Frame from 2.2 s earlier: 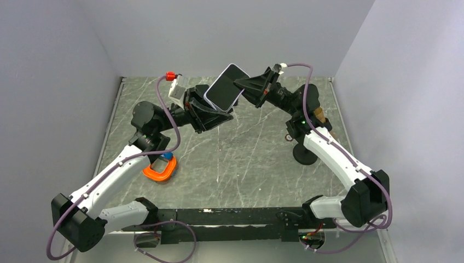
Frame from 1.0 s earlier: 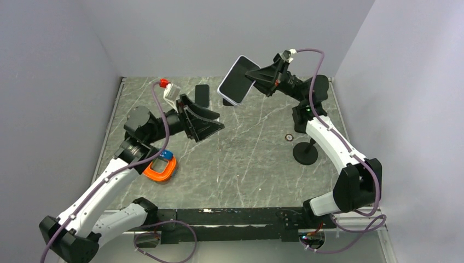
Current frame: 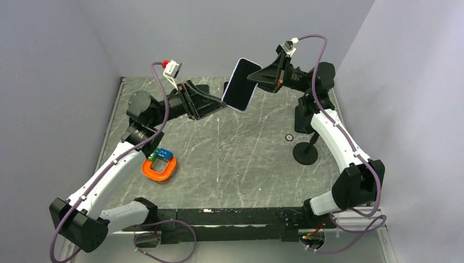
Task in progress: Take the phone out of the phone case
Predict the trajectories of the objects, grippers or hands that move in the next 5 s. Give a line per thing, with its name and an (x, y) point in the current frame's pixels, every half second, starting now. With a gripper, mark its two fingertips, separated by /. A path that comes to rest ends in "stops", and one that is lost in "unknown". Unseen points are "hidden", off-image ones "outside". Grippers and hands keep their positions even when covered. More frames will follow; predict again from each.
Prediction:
black phone with silver edge: (241, 85) (242, 82) (242, 79) (240, 77) (239, 75) (239, 72) (237, 75) (239, 75) (238, 74) (234, 73) (230, 74)
lavender phone case: (241, 85) (242, 82) (242, 79) (240, 77) (239, 75) (239, 72) (237, 75) (239, 75) (238, 74) (234, 73) (230, 74)
robot's left gripper: (225, 101)/(226, 103) (230, 103)/(230, 104) (229, 102)/(229, 103) (225, 97)/(225, 98) (220, 108)/(225, 109) (214, 99)/(213, 101) (221, 92)/(218, 91) (218, 91)/(216, 90) (218, 91)/(217, 90) (218, 92)/(219, 91) (216, 95)/(220, 95)
robot's right gripper: (248, 77)/(247, 78) (248, 75)/(247, 76) (249, 71)/(247, 73) (246, 66)/(244, 67) (247, 65)/(245, 66) (246, 64)/(244, 66) (244, 67)/(243, 69) (245, 66)/(244, 68) (245, 65)/(244, 67) (241, 64)/(239, 66) (235, 64)/(233, 66)

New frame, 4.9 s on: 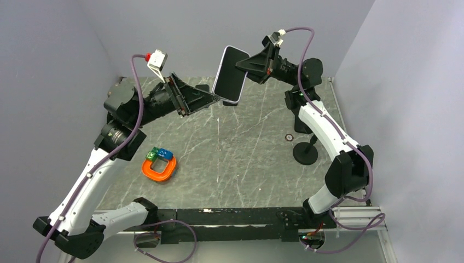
black phone with silver edge: (231, 74) (225, 76) (222, 78) (221, 79) (220, 75) (219, 83) (217, 86) (211, 81) (210, 77) stops
lavender phone case: (231, 74) (225, 76) (222, 78) (221, 79) (220, 76) (219, 84) (217, 87) (211, 82) (211, 78) stops
robot's left gripper: (216, 96)/(220, 95) (215, 98)/(219, 96) (215, 97)/(217, 94) (219, 95)/(220, 95) (217, 89)/(217, 89) (217, 98)/(217, 97) (215, 102)/(215, 101) (210, 95)/(210, 95) (212, 88)/(211, 88) stops
robot's right gripper: (235, 64)/(234, 66) (230, 65)/(229, 67) (220, 70)/(220, 71) (217, 81)/(218, 88) (221, 99)/(221, 100) (223, 109)/(223, 109) (223, 115)/(223, 114) (226, 114)/(228, 110) (222, 99)/(224, 98) (217, 96)/(219, 97) (215, 92)/(217, 92)

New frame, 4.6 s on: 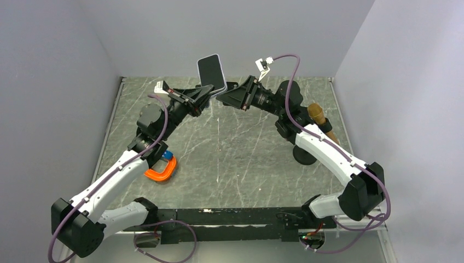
black phone with silver edge: (212, 75) (212, 74) (211, 71) (203, 69) (206, 66) (201, 91) (202, 114) (198, 121) stops
lavender phone case: (212, 76) (212, 75) (211, 72) (203, 70) (209, 81) (229, 100) (236, 110) (236, 114) (235, 120) (234, 124) (234, 124)
robot's left gripper: (213, 86)/(212, 86) (214, 85)/(213, 85) (214, 85)/(214, 84) (210, 81)/(210, 80) (214, 78)/(214, 77) (205, 107)/(205, 106) (197, 131)/(197, 131) (194, 131)/(194, 131) (196, 133)/(197, 132) (186, 139)/(197, 130) (182, 135)/(197, 130)
robot's right gripper: (217, 96)/(219, 96) (215, 91)/(216, 91) (214, 92)/(215, 92) (212, 85)/(213, 86) (218, 84)/(220, 85) (237, 104)/(238, 105) (242, 111)/(244, 112) (242, 115)/(244, 116) (234, 128)/(245, 134) (243, 131)/(263, 131) (275, 120)/(277, 120)

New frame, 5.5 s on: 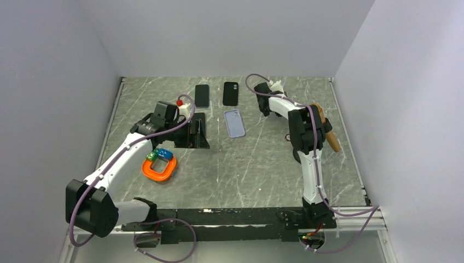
black phone in black case: hidden (302, 120) (300, 120) (279, 113) (275, 111) (275, 111) (275, 111) (271, 124) (269, 132) (268, 133) (259, 131)
robot's left gripper: (194, 147)/(209, 147) (195, 153)/(209, 155) (195, 153)/(209, 155) (194, 154)/(208, 157) (194, 154)/(208, 157) (194, 153)/(208, 156) (193, 154)/(207, 156) (191, 150)/(205, 152) (195, 150)/(209, 147) (194, 144)/(209, 140) (186, 134)/(201, 125)
robot's right gripper: (296, 113)/(297, 113) (312, 116)/(312, 116) (313, 121)/(313, 121) (285, 114)/(290, 113) (266, 97)/(283, 104) (267, 109)/(279, 121) (271, 110)/(281, 120) (266, 119)/(278, 124) (260, 131)/(278, 135) (264, 130)/(275, 131) (253, 124)/(267, 120)

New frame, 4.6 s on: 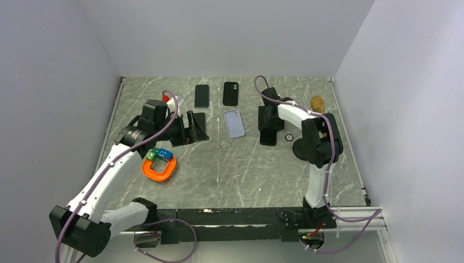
black phone in black case: (268, 133) (256, 131) (238, 152) (230, 161) (226, 159) (205, 132) (194, 116) (195, 103) (198, 98) (211, 99) (215, 100)
robot's left gripper: (193, 141)/(208, 138) (183, 133)/(197, 122) (200, 138)/(211, 130) (216, 153)/(223, 151) (220, 153)/(221, 153) (195, 127)/(196, 126) (185, 118)/(186, 117) (185, 108)/(185, 107) (187, 107)/(187, 101) (185, 117)/(190, 113) (201, 117)/(201, 117)
robot's right gripper: (263, 130)/(276, 131) (247, 128)/(260, 121) (231, 163)/(233, 147) (227, 169)/(228, 152) (227, 167)/(229, 149) (229, 146)/(245, 131) (213, 106)/(220, 111) (209, 95)/(212, 102) (206, 86)/(206, 87) (222, 86)/(221, 87) (222, 89)/(222, 90)

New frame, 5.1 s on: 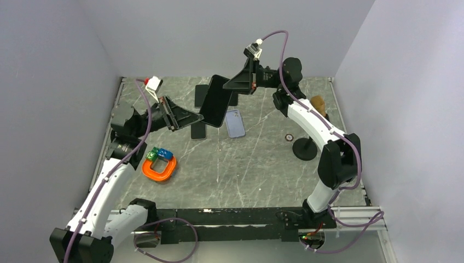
black phone in black case: (216, 101) (219, 96) (218, 100) (215, 103) (213, 107) (210, 108) (206, 108) (203, 103) (200, 98) (203, 102) (205, 106)
robot's left gripper: (203, 116)/(203, 116) (209, 116)/(208, 117) (209, 120)/(208, 122) (209, 123)/(208, 125) (208, 128)/(208, 130) (207, 129)/(207, 131) (202, 125)/(207, 126) (202, 121)/(202, 121) (186, 106)/(187, 106) (179, 118)/(194, 117) (177, 127)/(188, 116)
robot's right gripper: (223, 87)/(222, 88) (220, 79)/(220, 80) (217, 81)/(215, 82) (212, 82)/(211, 83) (206, 87)/(204, 88) (203, 89)/(202, 90) (196, 91)/(195, 92) (196, 87)/(196, 89) (201, 79)/(200, 82) (203, 88)/(203, 91) (208, 90)/(208, 92)

